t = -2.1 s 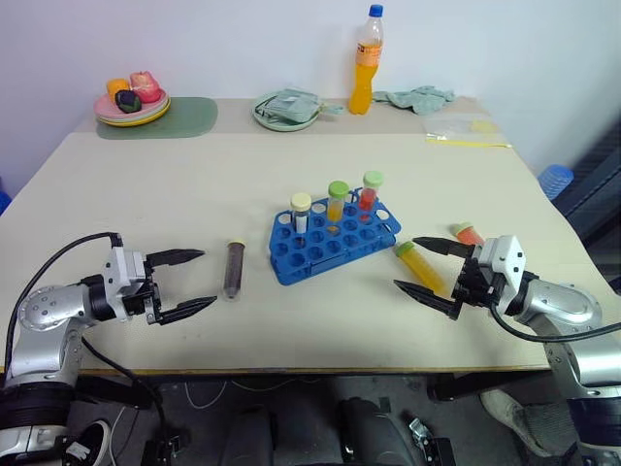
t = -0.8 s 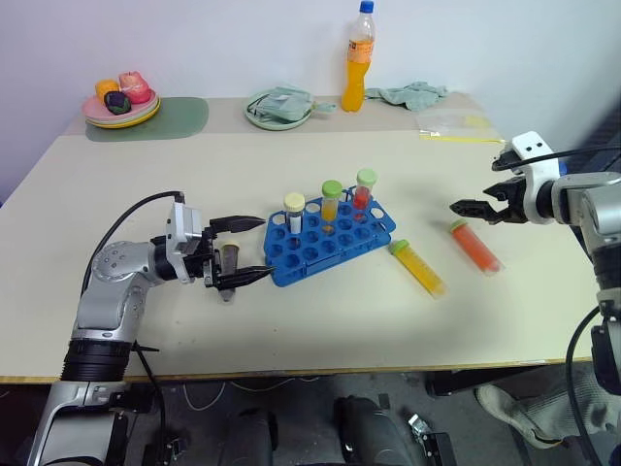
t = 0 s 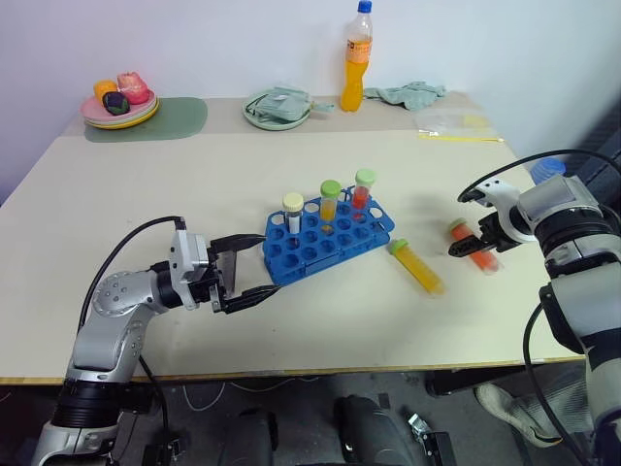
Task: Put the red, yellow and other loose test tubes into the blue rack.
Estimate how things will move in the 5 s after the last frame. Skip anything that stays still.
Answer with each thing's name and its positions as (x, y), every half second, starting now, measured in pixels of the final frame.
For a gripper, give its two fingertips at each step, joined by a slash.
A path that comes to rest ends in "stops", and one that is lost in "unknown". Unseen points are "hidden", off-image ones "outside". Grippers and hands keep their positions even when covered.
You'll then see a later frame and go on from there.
red test tube with green cap: (475, 247) (468, 246) (419, 162) (406, 168) (374, 200) (377, 203) (376, 209) (379, 218) stops
left gripper: (267, 238)/(281, 285) (265, 234)/(281, 282) (261, 222)/(278, 269) (253, 219)/(267, 264) (247, 228)/(261, 272) (251, 225)/(264, 270) (254, 219)/(268, 264) (259, 217)/(273, 263) (265, 223)/(280, 270) (266, 229)/(283, 274) (267, 235)/(286, 279)
right gripper: (478, 238)/(448, 252) (470, 239)/(455, 247) (432, 155)/(405, 160) (413, 166)/(391, 164) (384, 192)/(364, 195) (387, 194)/(366, 196) (387, 196)/(364, 200) (402, 200)/(365, 215) (435, 232)/(402, 255) (431, 241)/(400, 262) (427, 250)/(399, 269)

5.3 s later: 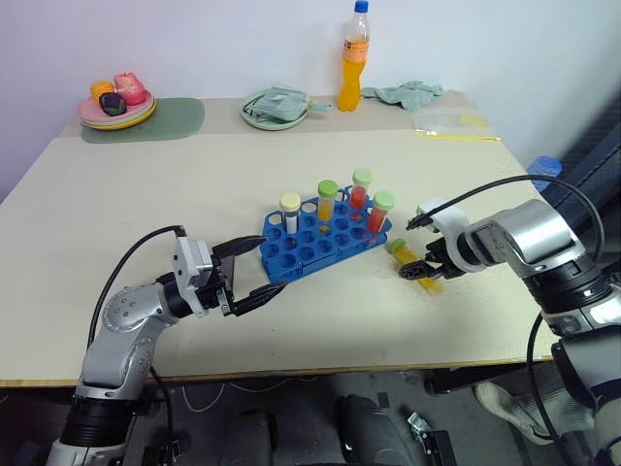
yellow test tube with green cap: (414, 266) (409, 264) (373, 184) (348, 192) (340, 208) (339, 212) (342, 214) (341, 218) (344, 228) stops
left gripper: (268, 238)/(288, 282) (267, 236)/(287, 281) (254, 226)/(273, 269) (249, 217)/(267, 261) (249, 217)/(265, 262) (250, 218)/(266, 263) (252, 214)/(268, 259) (254, 212)/(271, 257) (255, 211)/(272, 256) (244, 225)/(264, 266) (210, 227)/(241, 254)
right gripper: (425, 255)/(399, 273) (412, 254)/(399, 271) (384, 179)/(360, 185) (359, 188)/(335, 191) (350, 204)/(329, 207) (350, 209)/(329, 212) (352, 211)/(331, 214) (351, 216)/(330, 218) (367, 222)/(337, 241) (396, 233)/(373, 269) (384, 241)/(371, 286)

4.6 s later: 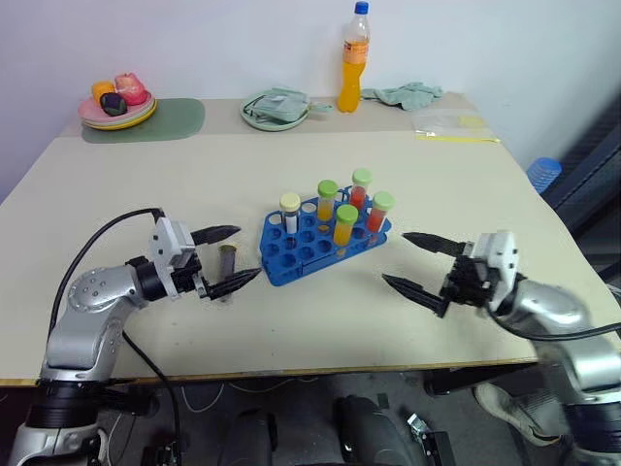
dark purple test tube with cream cap: (227, 271) (227, 271) (227, 271) (230, 269) (232, 268) (236, 254) (263, 210) (304, 220) (325, 230) stops
left gripper: (242, 228)/(262, 269) (202, 227)/(236, 250) (206, 252)/(236, 266) (219, 252)/(240, 263) (232, 252)/(243, 260) (241, 240)/(247, 249) (263, 199)/(276, 212) (303, 210)/(315, 229) (323, 220)/(334, 240) (324, 222)/(336, 239) (319, 224)/(333, 240)
right gripper: (402, 235)/(381, 275) (379, 243)/(369, 288) (366, 238)/(354, 282) (364, 237)/(351, 281) (362, 237)/(348, 280) (363, 237)/(348, 279) (370, 235)/(355, 276) (393, 243)/(376, 283) (403, 243)/(385, 283) stops

